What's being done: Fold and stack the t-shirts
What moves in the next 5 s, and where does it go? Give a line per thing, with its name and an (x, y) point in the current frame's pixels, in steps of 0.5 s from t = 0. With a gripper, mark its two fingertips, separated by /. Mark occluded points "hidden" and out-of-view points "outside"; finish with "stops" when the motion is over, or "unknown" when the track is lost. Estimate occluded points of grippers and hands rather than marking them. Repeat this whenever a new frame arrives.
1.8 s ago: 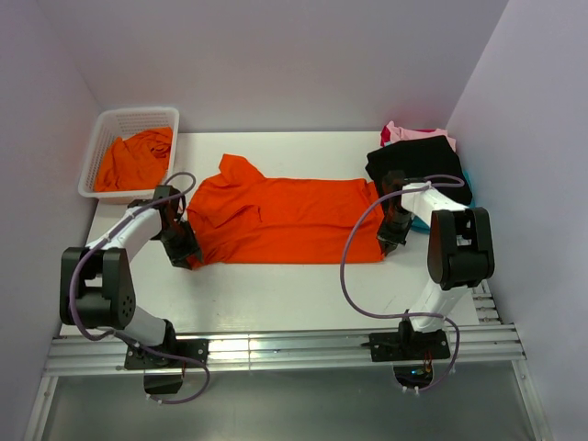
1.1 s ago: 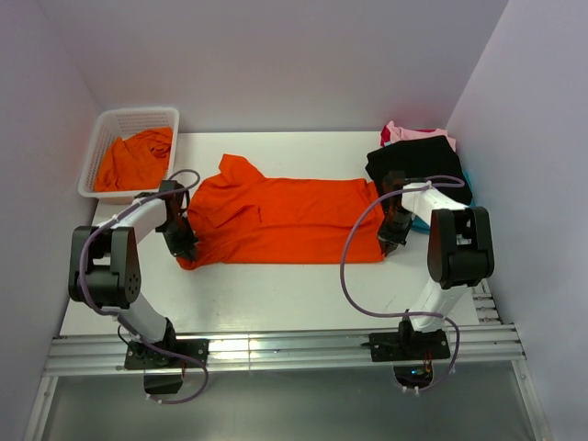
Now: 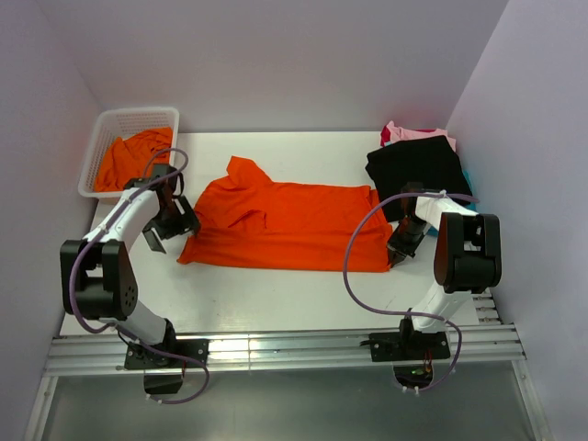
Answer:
orange t-shirt: (284, 224) (283, 226) (278, 238) (279, 257) stops
robot's left gripper: (166, 251)/(194, 237) (180, 266)/(187, 262) (176, 280)/(177, 280) (168, 292)/(198, 270) (192, 192)/(218, 173) (207, 186)/(230, 172) (213, 196)/(237, 182) (223, 192)/(228, 190) (225, 195)/(225, 195) stops
robot's right gripper: (392, 265)/(392, 265) (388, 267)/(388, 267) (380, 284)/(380, 284) (385, 291)/(393, 299) (387, 250)/(399, 261) (392, 251)/(402, 261) (394, 257)/(405, 266) (396, 257)/(405, 265) (389, 191)/(399, 200) (378, 205)/(390, 215) (380, 212)/(390, 220)

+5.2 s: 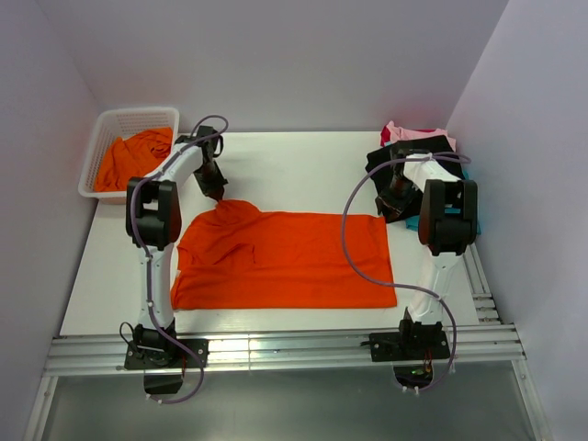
orange t-shirt: (279, 258) (279, 258) (279, 258) (279, 258) (279, 258) (275, 254) (274, 266) (273, 274) (273, 277) (273, 277) (273, 271)
robot's left gripper: (220, 200)/(220, 200) (216, 200)/(216, 200) (216, 201)/(216, 201) (215, 204)/(215, 204) (215, 204)/(215, 204) (203, 183)/(203, 183) (202, 207)/(202, 207) (181, 289)/(212, 269) (195, 272)/(218, 259) (194, 278)/(205, 272) (196, 276)/(196, 276)
robot's right gripper: (380, 214)/(389, 220) (369, 216)/(378, 222) (373, 222)/(375, 223) (373, 224)/(377, 227) (375, 226)/(375, 226) (377, 216)/(377, 216) (385, 238)/(385, 238) (379, 249)/(396, 258) (377, 230)/(386, 235) (366, 248)/(370, 250) (362, 262)/(362, 262)

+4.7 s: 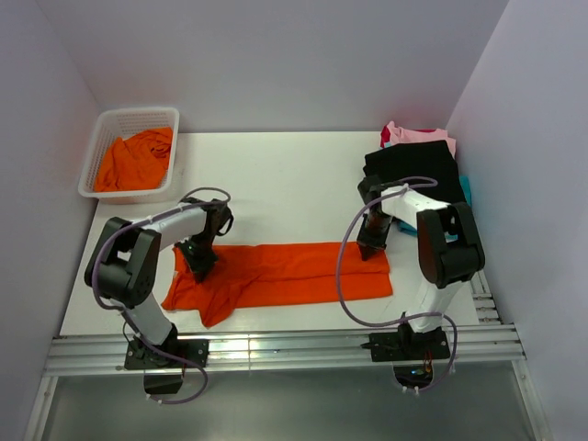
orange t-shirt: (273, 277) (273, 265) (265, 257) (265, 257) (265, 257) (265, 257) (265, 257) (265, 254) (267, 240) (280, 217) (280, 217)
robot's left gripper: (198, 281)/(199, 280) (201, 240)/(201, 240) (260, 179)/(281, 173) (234, 115)/(263, 102) (205, 212)/(229, 203) (221, 221)/(243, 212) (235, 289)/(258, 285) (226, 286)/(246, 277) (215, 282)/(234, 272) (222, 267)/(243, 259) (228, 297)/(246, 292)
robot's right gripper: (364, 258)/(364, 258) (349, 277)/(349, 277) (275, 327)/(287, 318) (255, 261)/(268, 254) (278, 239)/(293, 235) (283, 229)/(298, 226) (311, 258)/(317, 257) (261, 224)/(261, 224) (267, 209)/(268, 209) (274, 181)/(291, 187) (320, 263)/(340, 267)

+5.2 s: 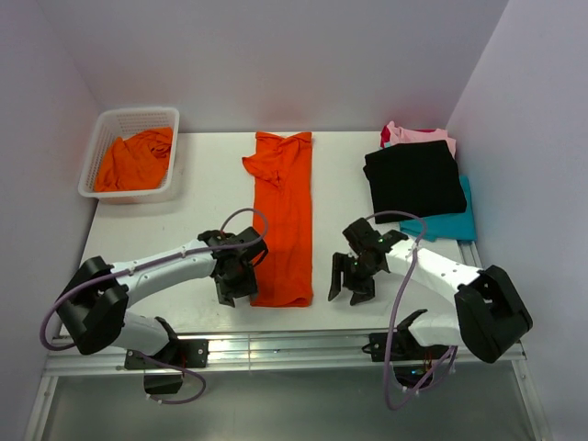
orange t-shirt: (280, 217) (280, 217) (280, 217) (280, 217) (280, 216) (280, 206) (280, 193) (277, 189) stops
robot's left gripper: (235, 304)/(252, 300) (246, 303)/(262, 299) (247, 303)/(263, 299) (248, 303)/(263, 300) (257, 299)/(257, 299) (256, 279)/(256, 279) (247, 227)/(247, 227) (235, 189)/(261, 181) (212, 203)/(239, 191) (220, 239)/(245, 228) (228, 233)/(248, 224)
robot's right gripper: (329, 298)/(349, 302) (298, 283)/(318, 285) (291, 290)/(311, 291) (303, 303)/(316, 303) (308, 305)/(308, 305) (309, 285)/(309, 285) (307, 237)/(307, 237) (292, 200)/(320, 202) (309, 215)/(338, 220) (286, 237)/(313, 242) (285, 236)/(303, 239)

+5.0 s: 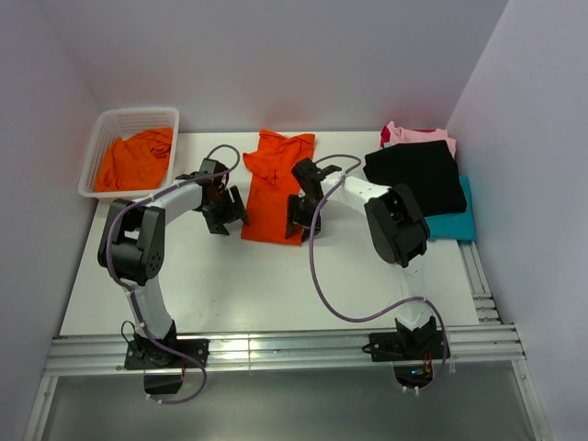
orange t-shirt: (277, 187) (277, 187) (277, 191) (277, 216) (277, 221) (274, 214) (273, 212) (273, 212) (278, 210) (343, 177) (373, 169)
robot's left gripper: (229, 233)/(249, 224) (245, 233)/(253, 230) (248, 235)/(248, 235) (245, 244)/(245, 244) (246, 230)/(246, 230) (225, 180)/(248, 165) (214, 196)/(238, 182) (205, 215)/(231, 201) (205, 214)/(231, 200) (212, 213)/(236, 198) (216, 215)/(240, 200)
robot's right gripper: (287, 237)/(302, 240) (293, 240)/(295, 241) (299, 242)/(299, 242) (310, 254)/(310, 254) (309, 241)/(309, 241) (311, 182)/(336, 190) (303, 208)/(329, 215) (289, 211)/(313, 216) (302, 211)/(302, 211) (346, 161)/(346, 161) (398, 148)/(398, 148)

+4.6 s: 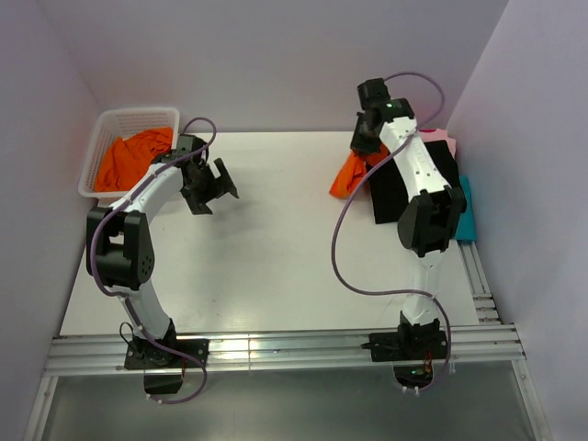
orange t-shirt: (359, 169) (377, 169) (394, 169) (409, 169) stops
robot's left gripper: (213, 212)/(237, 197) (218, 216)/(242, 201) (218, 216)/(243, 201) (218, 216)/(242, 201) (217, 216)/(242, 201) (216, 208)/(242, 194) (210, 206)/(237, 193) (208, 205)/(235, 192) stops
robot's right gripper: (358, 155)/(358, 155) (405, 144)/(405, 144) (425, 164)/(425, 164) (433, 163)/(455, 181) (433, 164)/(456, 183) (382, 179)/(412, 191) (402, 195)/(431, 201) (399, 184)/(430, 191) stops

